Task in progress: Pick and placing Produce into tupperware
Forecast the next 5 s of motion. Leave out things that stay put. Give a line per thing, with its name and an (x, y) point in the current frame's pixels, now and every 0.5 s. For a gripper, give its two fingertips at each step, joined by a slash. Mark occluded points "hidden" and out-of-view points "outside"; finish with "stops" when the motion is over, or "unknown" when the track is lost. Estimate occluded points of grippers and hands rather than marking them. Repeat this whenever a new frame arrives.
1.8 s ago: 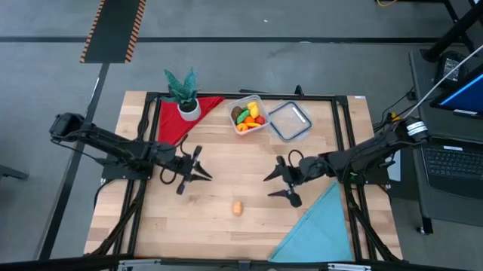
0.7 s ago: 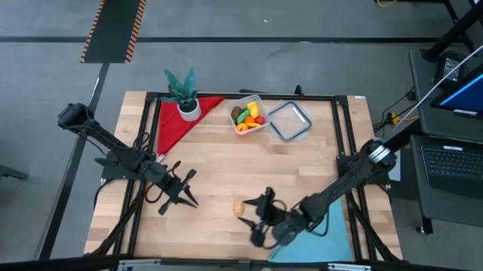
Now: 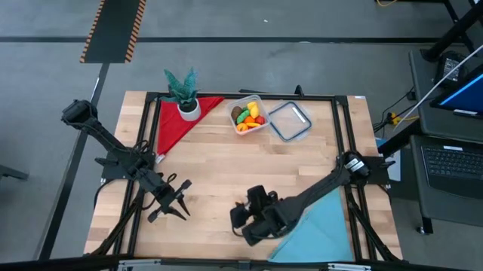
robot's right gripper: (237, 203)/(249, 197) (235, 208)/(247, 203) (234, 208)/(246, 203) (234, 209)/(246, 203) (234, 207)/(246, 201) (231, 209)/(243, 204) (232, 210)/(244, 205) (232, 211)/(244, 206) (231, 209)/(243, 205) (233, 208)/(245, 203) (236, 205)/(245, 201)

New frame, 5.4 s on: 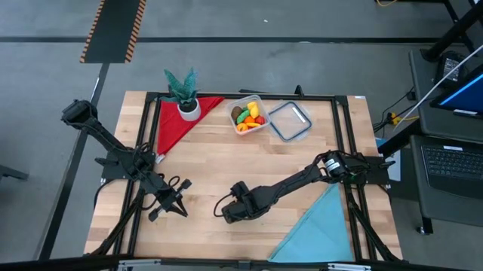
small tan toy potato: hidden hidden hidden (230, 202) (227, 200) (234, 184) (245, 165) (243, 140) (245, 114) hidden hidden
robot's left gripper: (188, 216)/(187, 216) (189, 215)/(187, 217) (194, 210)/(192, 213) (195, 209)/(194, 211) (195, 210)/(194, 210) (195, 209)/(195, 209) (200, 202)/(199, 204) (206, 190)/(205, 192) (210, 180)/(210, 180) (213, 170)/(213, 171) (213, 170)/(213, 171)
robot's right gripper: (236, 204)/(245, 199) (234, 202)/(242, 194) (244, 178)/(251, 169) (226, 204)/(232, 196) (220, 206)/(222, 196) (225, 194)/(229, 183) (238, 166)/(246, 159) (237, 141)/(246, 136) (238, 117)/(246, 112) (245, 114)/(252, 108) (246, 115)/(253, 108)

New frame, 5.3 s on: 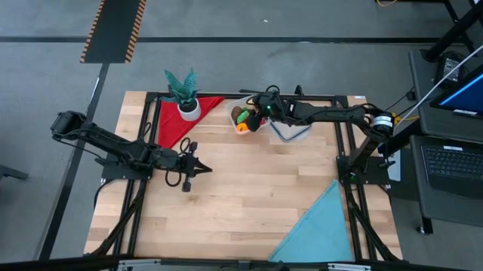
robot's left gripper: (213, 170)/(213, 170) (213, 170)/(212, 171) (212, 168)/(212, 171) (212, 169)/(212, 170) (212, 169)/(212, 170) (212, 168)/(212, 170) (211, 168)/(211, 170) (200, 172)/(200, 172) (191, 164)/(191, 164) (189, 158)/(189, 159) (190, 158)/(190, 159)
robot's right gripper: (248, 110)/(254, 103) (243, 107)/(249, 101) (239, 108)/(245, 102) (241, 109)/(246, 103) (240, 110)/(247, 103) (241, 110)/(248, 102) (236, 117)/(241, 107) (230, 152)/(232, 140) (263, 159)/(262, 147) (288, 160)/(287, 147) (290, 161)/(288, 148)

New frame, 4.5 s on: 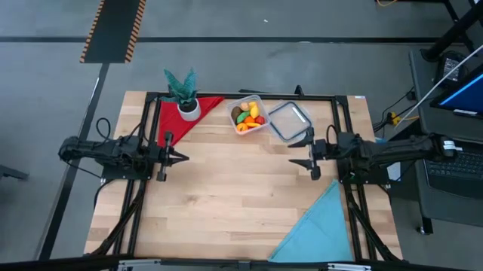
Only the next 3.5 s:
robot's right gripper: (288, 160)/(287, 147) (290, 161)/(288, 148) (296, 156)/(295, 144) (298, 154)/(297, 141) (298, 153)/(297, 141) (304, 151)/(303, 139) (304, 154)/(303, 142) (304, 156)/(303, 144)

